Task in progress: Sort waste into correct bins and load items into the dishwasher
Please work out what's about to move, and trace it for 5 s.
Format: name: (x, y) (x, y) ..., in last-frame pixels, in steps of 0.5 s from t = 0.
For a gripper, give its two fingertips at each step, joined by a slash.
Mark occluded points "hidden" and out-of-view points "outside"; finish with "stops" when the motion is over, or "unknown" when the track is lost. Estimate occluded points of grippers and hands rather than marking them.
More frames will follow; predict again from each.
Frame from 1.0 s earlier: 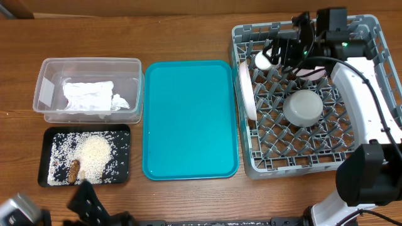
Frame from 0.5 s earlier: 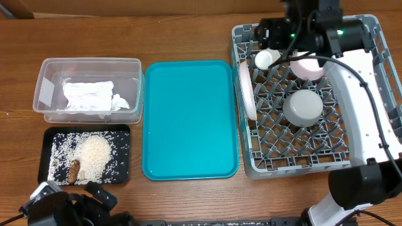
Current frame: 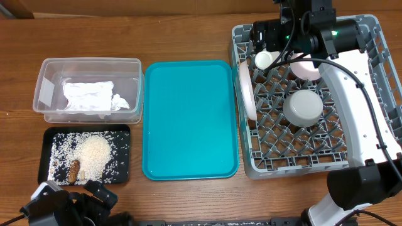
robot's left gripper: (72, 217)/(99, 183) (72, 217)/(99, 183) (72, 217)/(99, 183) (72, 217)/(99, 183) (72, 217)/(99, 183) (72, 217)/(99, 183) (72, 217)/(99, 183) (63, 197)/(89, 164) (88, 114)/(114, 99) (103, 133)/(127, 123) (99, 136)/(132, 130)
robot's right gripper: (252, 37)/(284, 31) (253, 37)/(286, 31) (272, 4)/outside (326, 122)/(379, 108) (296, 125)/(332, 116) (284, 130)/(316, 125) stops

